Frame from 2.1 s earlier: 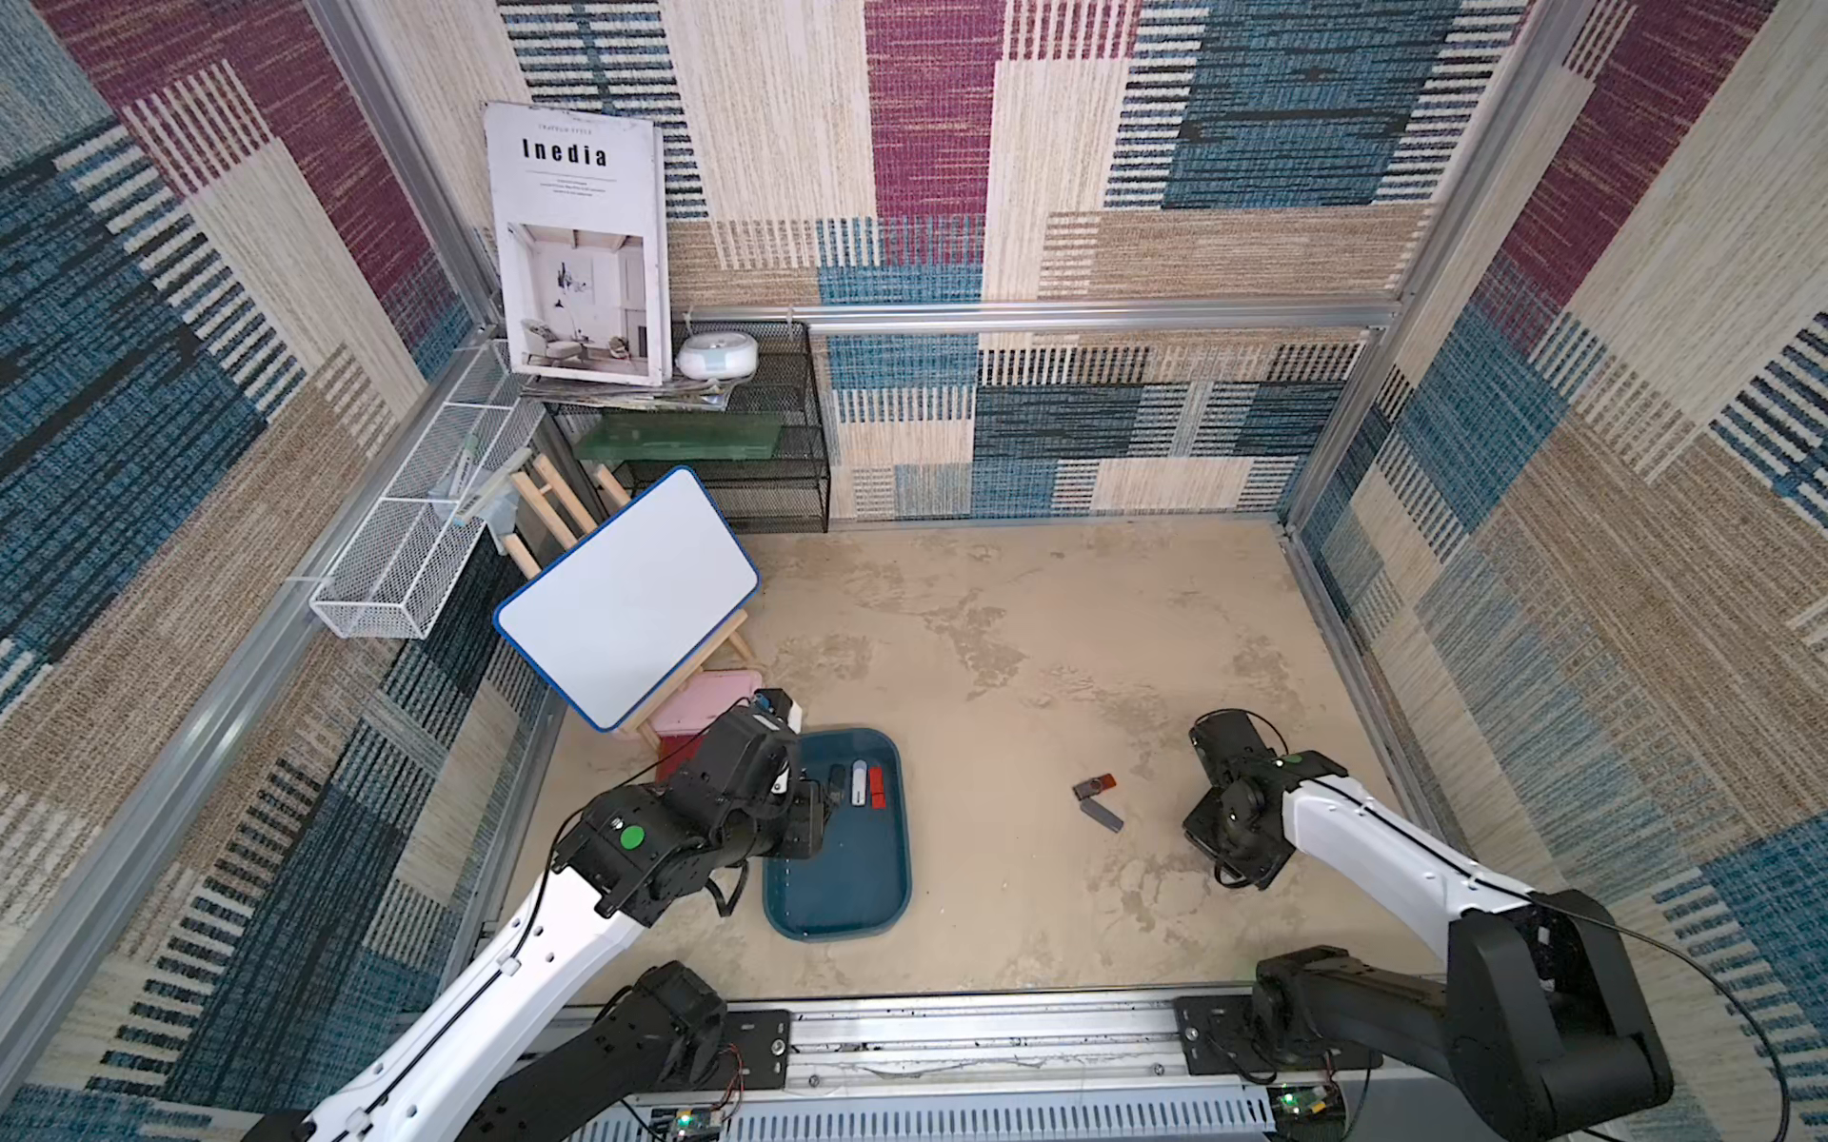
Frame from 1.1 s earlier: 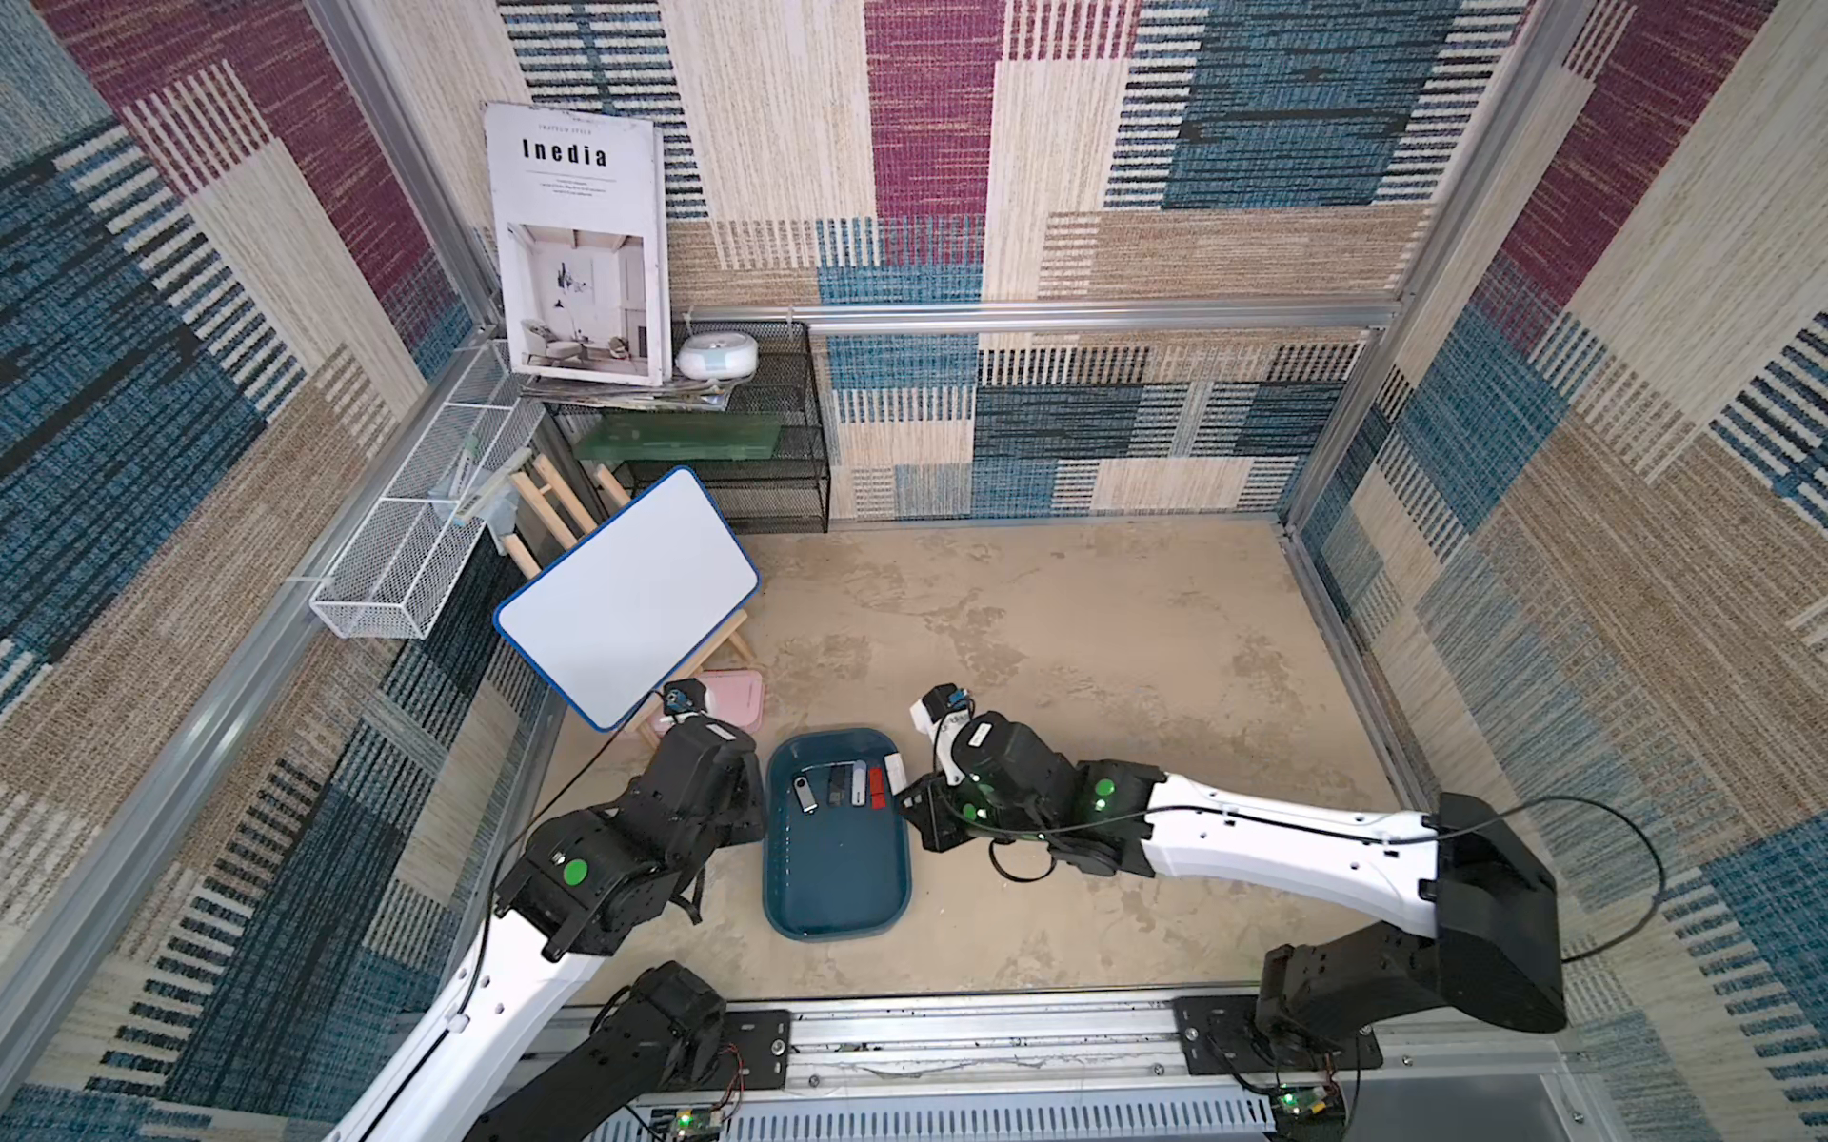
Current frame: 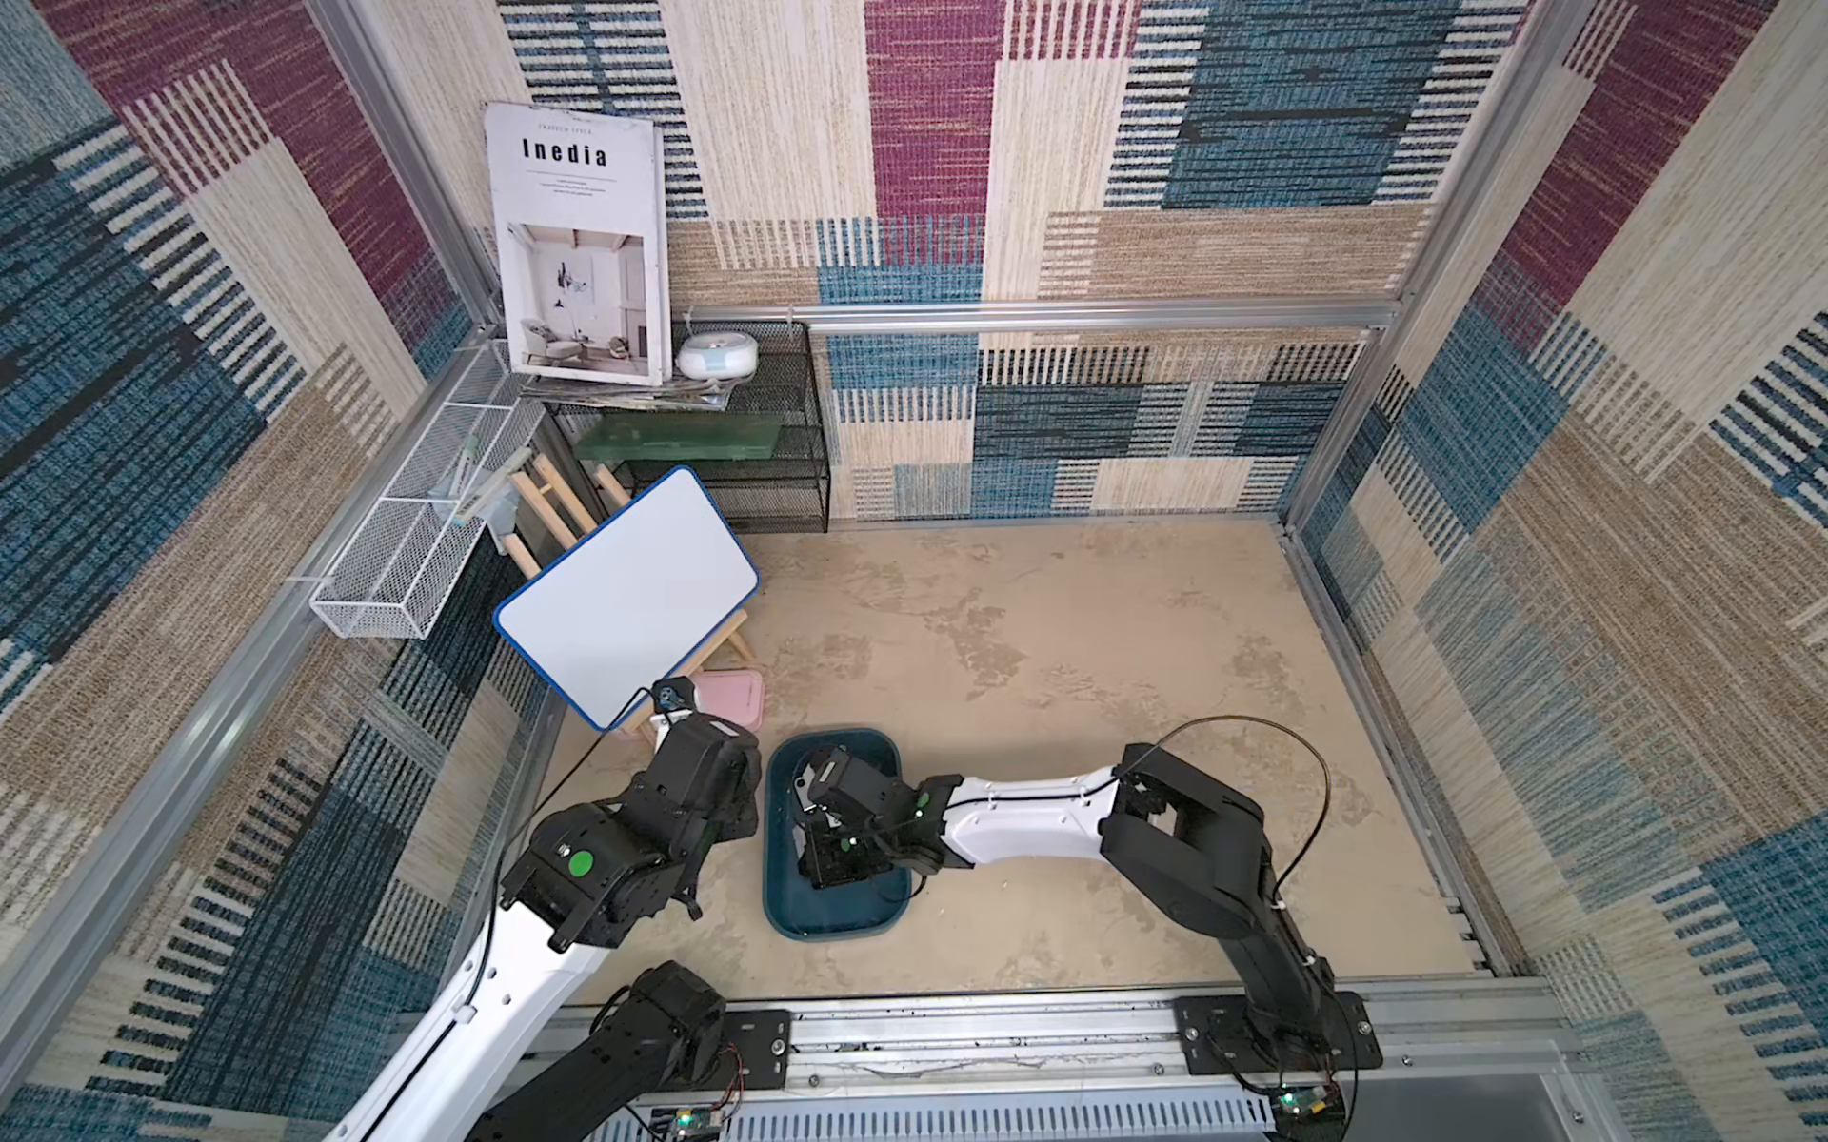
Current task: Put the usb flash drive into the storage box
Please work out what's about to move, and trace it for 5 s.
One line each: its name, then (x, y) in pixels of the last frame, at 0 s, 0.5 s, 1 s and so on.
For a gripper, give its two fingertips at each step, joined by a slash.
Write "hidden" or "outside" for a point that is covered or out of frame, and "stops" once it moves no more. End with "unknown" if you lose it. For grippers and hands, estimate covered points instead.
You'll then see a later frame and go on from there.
robot's left gripper: (688, 783)/(739, 774) (690, 784)/(741, 775) (693, 787)/(744, 778) (770, 791)/(815, 792) (992, 793)/(1028, 813) (1086, 774)/(1116, 799) (1085, 771)/(1112, 795) (1083, 782)/(1101, 798) (1082, 783)/(1093, 793) (1069, 750)/(1081, 759) (846, 807)/(861, 809)
robot's right gripper: (800, 868)/(806, 866) (790, 870)/(810, 865) (861, 812)/(884, 807) (1128, 707)/(1158, 716) (1198, 746)/(1229, 765) stops

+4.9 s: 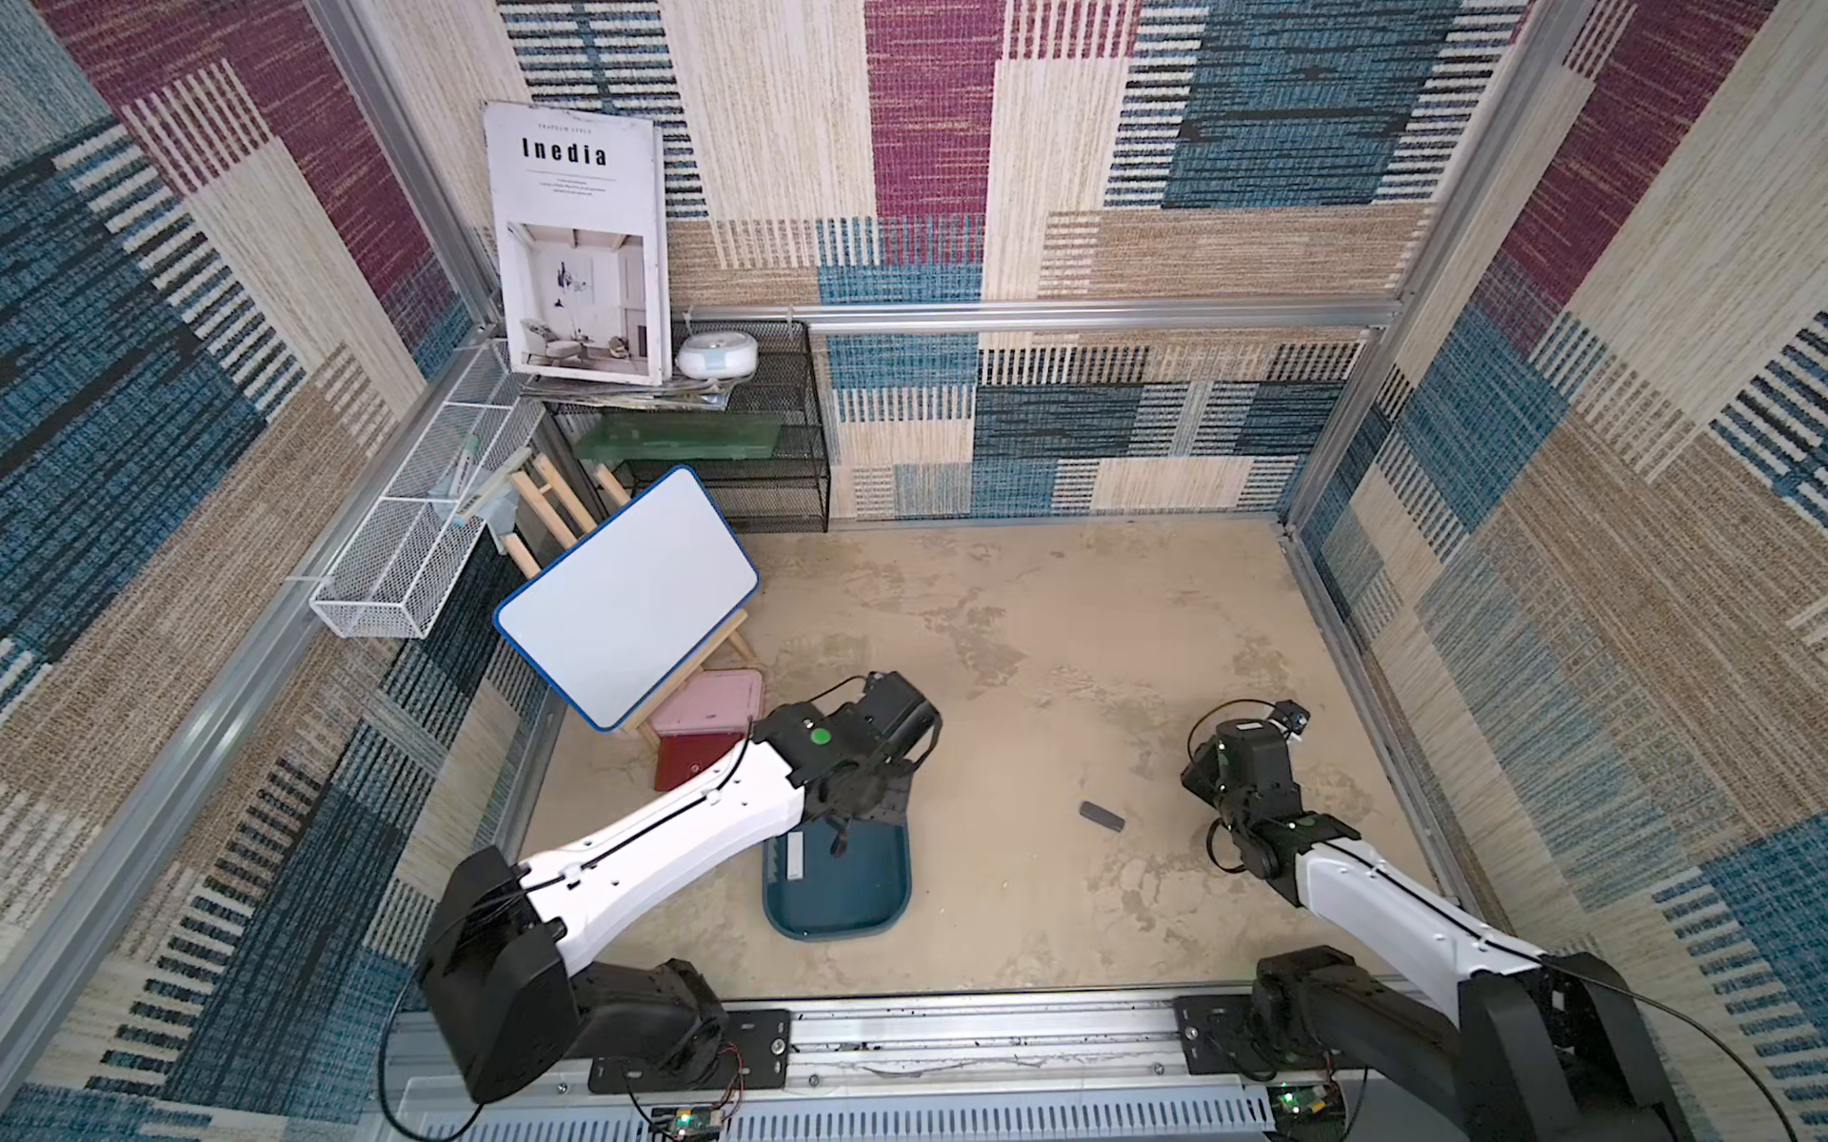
robot's left gripper: (867, 791)/(882, 794) (821, 846)/(836, 846) (810, 850)/(837, 848) (797, 790)/(835, 790) (791, 813)/(831, 818) (790, 812)/(830, 818) (790, 812)/(830, 818) (791, 812)/(831, 818) (791, 813)/(831, 819) (761, 799)/(804, 801) (752, 796)/(795, 797)
robot's right gripper: (1201, 748)/(1232, 769) (1201, 747)/(1232, 767) (1201, 747)/(1231, 768) (1128, 726)/(1161, 735) (1072, 803)/(1109, 803) (1063, 832)/(1097, 830) (1074, 832)/(1105, 830) (1077, 832)/(1096, 829) (1071, 829)/(1086, 827) (959, 809)/(973, 807) (842, 828)/(856, 826)

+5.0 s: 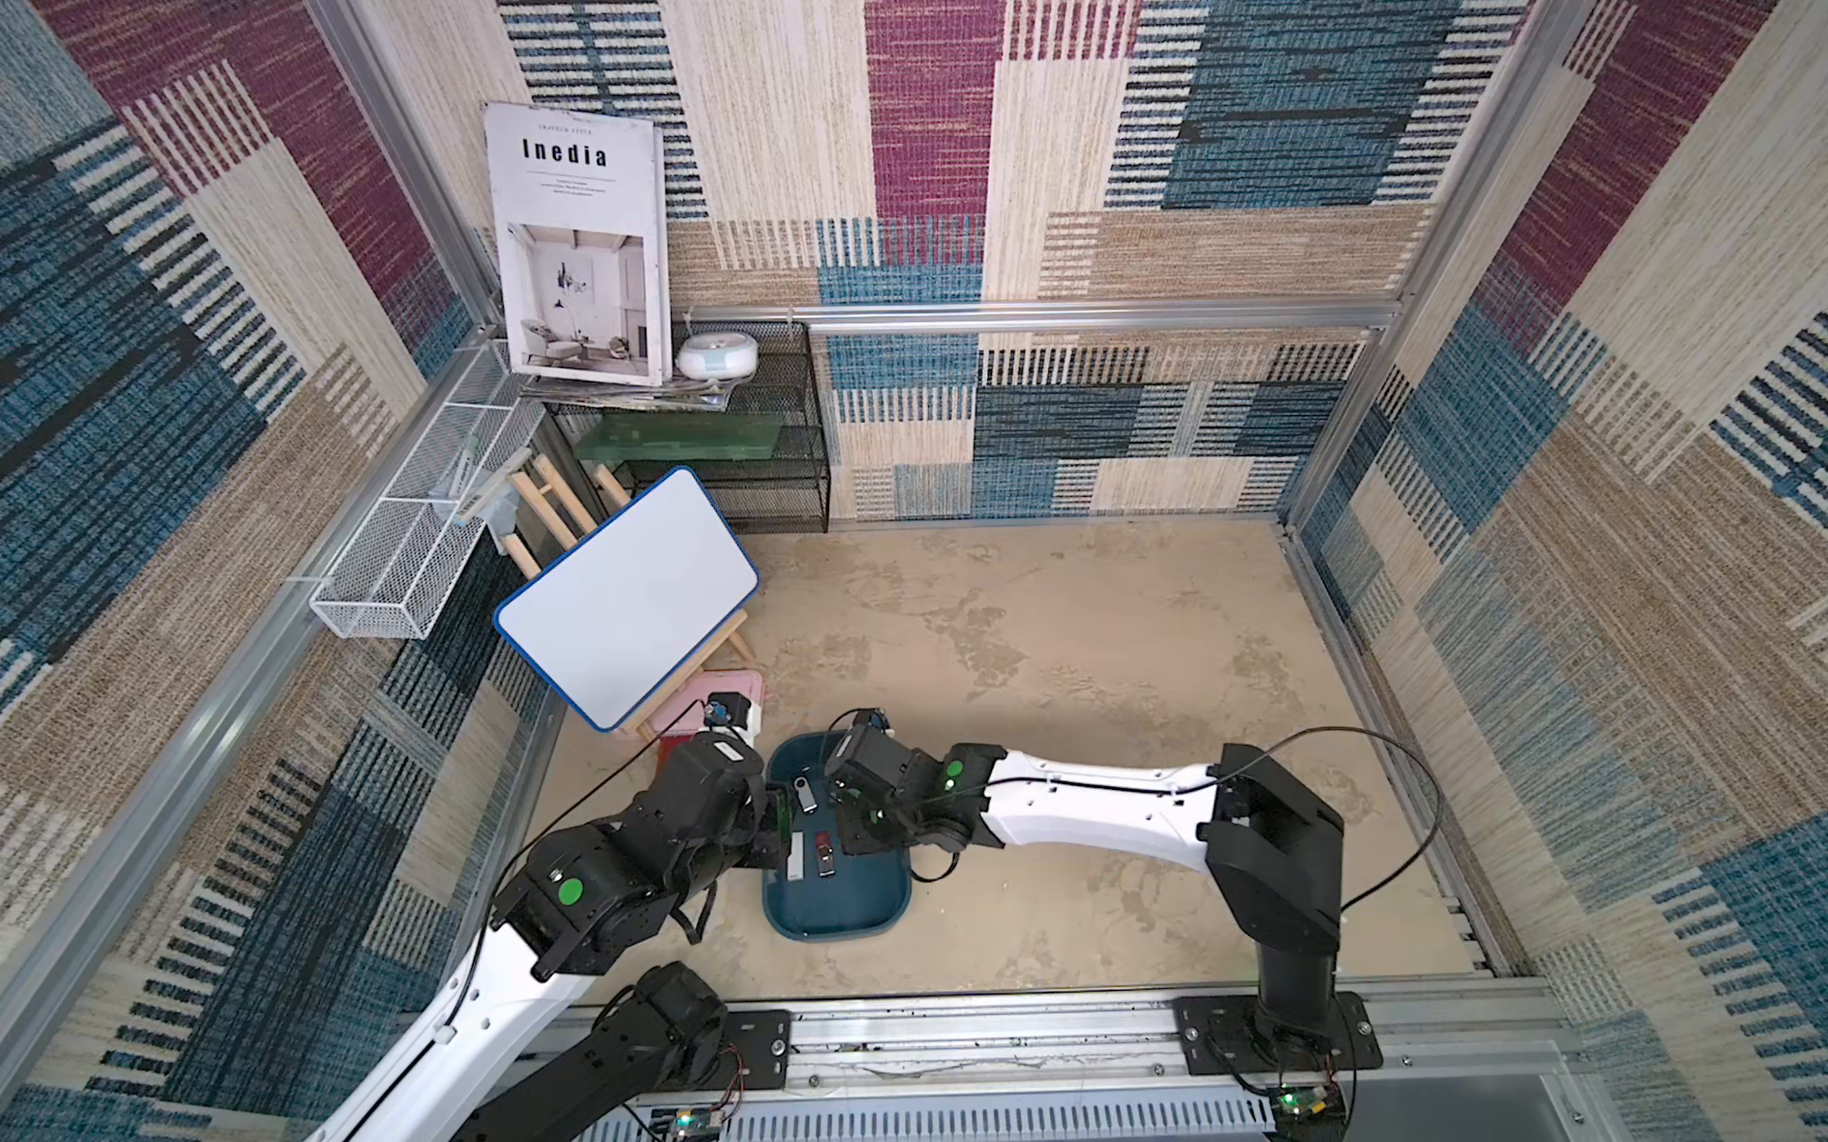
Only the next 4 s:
robot's left gripper: (752, 796)/(795, 797) (753, 796)/(797, 797) (752, 796)/(796, 797) (700, 796)/(770, 786) (700, 752)/(767, 750) (701, 702)/(753, 700) (695, 680)/(765, 680) stops
robot's right gripper: (842, 828)/(856, 826) (843, 840)/(857, 838) (835, 834)/(861, 831) (935, 758)/(973, 754) (1157, 703)/(1198, 709) (1210, 690)/(1260, 698) (1215, 670)/(1267, 675) (1196, 666)/(1269, 669) (1193, 665)/(1266, 668)

